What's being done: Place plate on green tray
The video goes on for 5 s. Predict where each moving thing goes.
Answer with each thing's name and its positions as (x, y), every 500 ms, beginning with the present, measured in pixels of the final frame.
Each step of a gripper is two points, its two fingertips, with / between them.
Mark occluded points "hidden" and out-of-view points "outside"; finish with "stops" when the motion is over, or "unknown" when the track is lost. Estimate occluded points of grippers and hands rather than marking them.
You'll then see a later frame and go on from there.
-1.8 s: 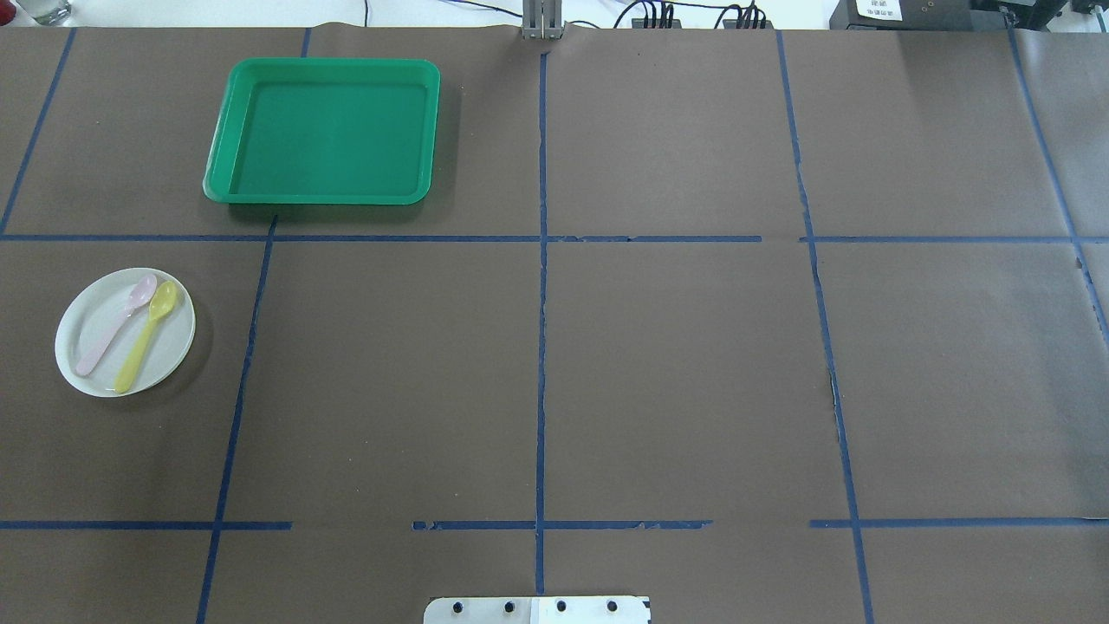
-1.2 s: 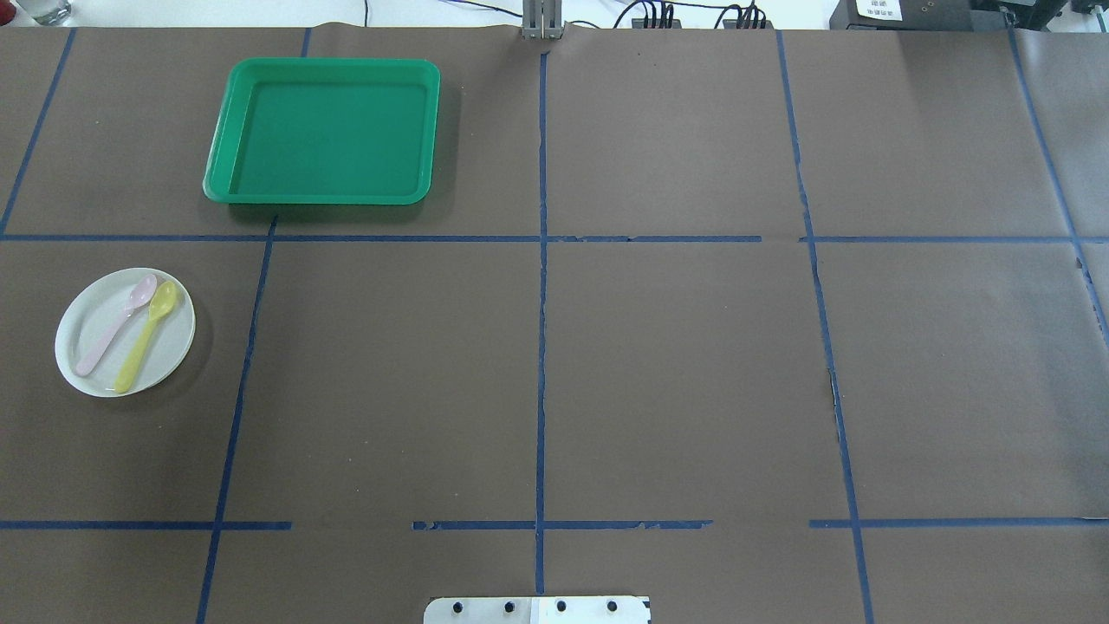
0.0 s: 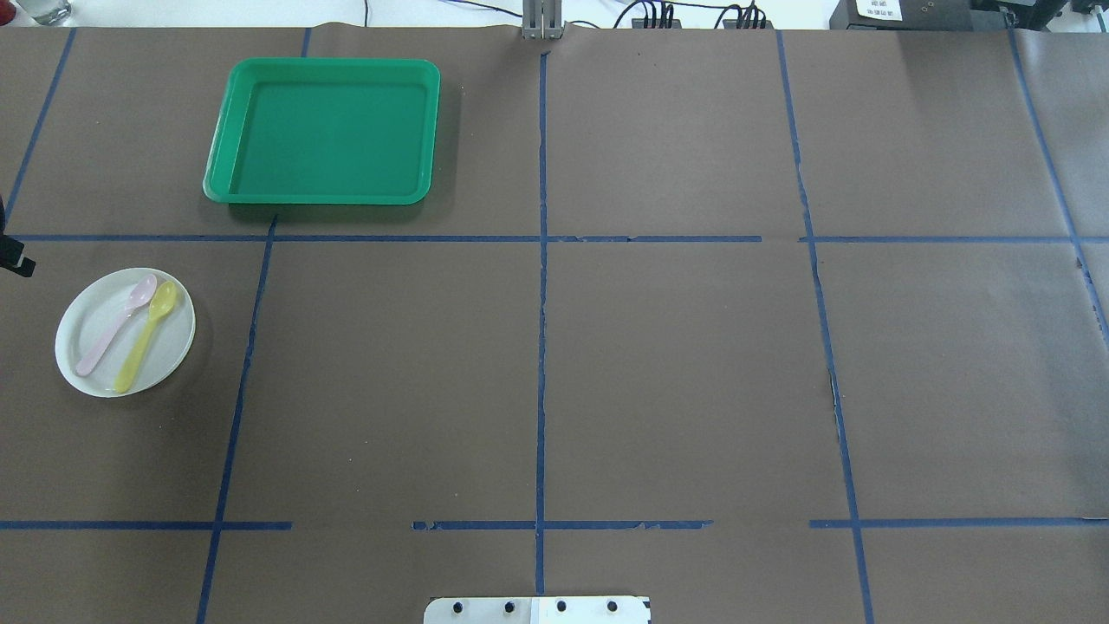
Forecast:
white plate: (125, 331) (125, 331) (125, 331) (125, 331) (125, 331) (125, 331) (127, 332) (123, 334) (130, 321) (180, 261) (230, 201)
pink spoon: (120, 321) (120, 321) (120, 321) (120, 321) (120, 321) (120, 321) (122, 321) (120, 323) (128, 311) (173, 254) (218, 196)
yellow spoon: (147, 335) (147, 335) (147, 335) (147, 335) (147, 335) (147, 335) (150, 333) (148, 336) (156, 323) (203, 260) (251, 196)
robot's left gripper: outside/(39, 277) (8, 293)/(67, 297) (33, 309)/(88, 314) (54, 315)/(84, 318) (57, 317)/(85, 320) (59, 321)/(86, 324) (71, 323)/(76, 324) (74, 334)/(76, 335) (55, 322)/(56, 322) (81, 245)/(82, 245) (168, 201)/(169, 200)

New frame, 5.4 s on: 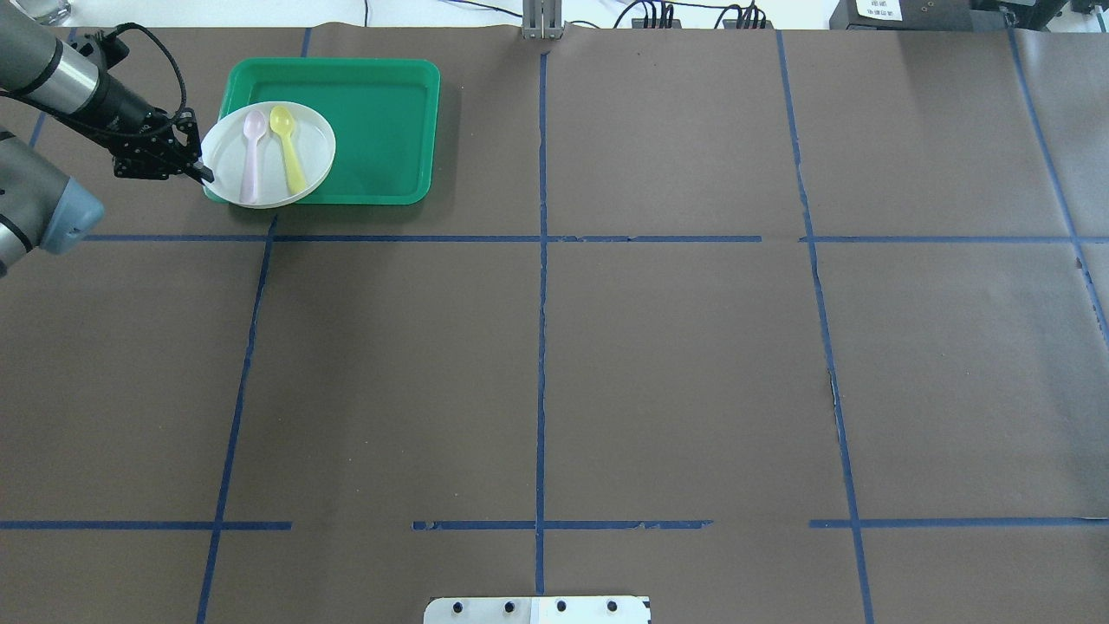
white plate: (269, 154) (287, 151) (306, 149) (325, 146) stops
pink spoon: (253, 151) (272, 151) (292, 151) (311, 151) stops
yellow spoon: (288, 146) (305, 143) (322, 140) (339, 137) stops
robot's left gripper: (208, 180)/(209, 180) (259, 171)/(260, 170) (273, 178)/(275, 175) (254, 193)/(286, 157) (229, 169)/(268, 126) (172, 147)/(221, 112) (60, 131)/(121, 123) outside outside outside outside

